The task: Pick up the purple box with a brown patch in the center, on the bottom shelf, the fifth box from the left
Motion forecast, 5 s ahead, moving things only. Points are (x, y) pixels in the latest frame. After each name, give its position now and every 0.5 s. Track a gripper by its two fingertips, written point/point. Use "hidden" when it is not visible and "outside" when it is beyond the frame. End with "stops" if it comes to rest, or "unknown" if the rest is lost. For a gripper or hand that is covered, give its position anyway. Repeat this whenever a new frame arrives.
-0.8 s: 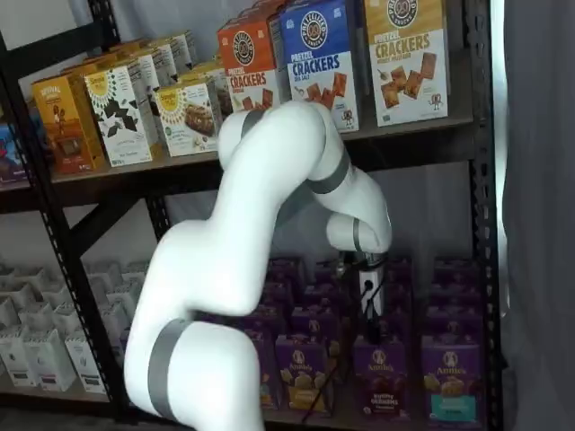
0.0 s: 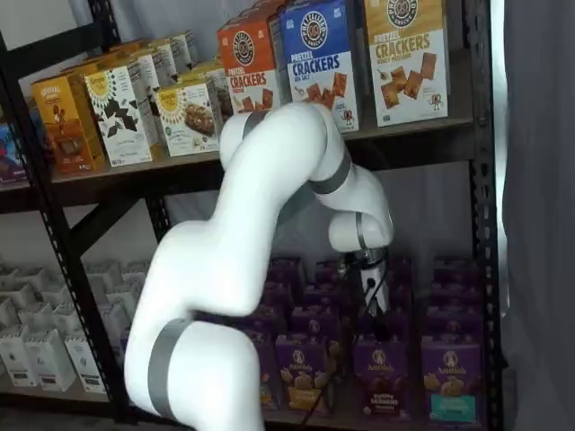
gripper: (381, 335)/(384, 308) (381, 342)/(384, 316) (383, 349)/(386, 323) (385, 353)/(387, 327) (385, 355)/(388, 329) (387, 360)/(389, 334) (388, 358)/(390, 337) (390, 355)/(391, 340) (391, 355)/(392, 343) (391, 354)/(392, 343) (387, 352)/(388, 341)

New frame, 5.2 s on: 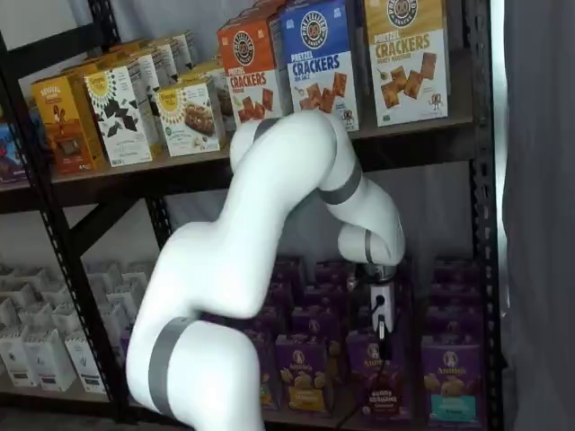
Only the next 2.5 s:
purple chocolate Bunny Grahams box: (379, 374) (372, 377) (360, 383) (349, 389) (338, 388) (323, 381)
gripper: (385, 351)/(386, 340) (378, 352)/(379, 341) (366, 358)/(368, 347) (354, 364)/(357, 351) (342, 365)/(345, 351) (327, 359)/(330, 345)

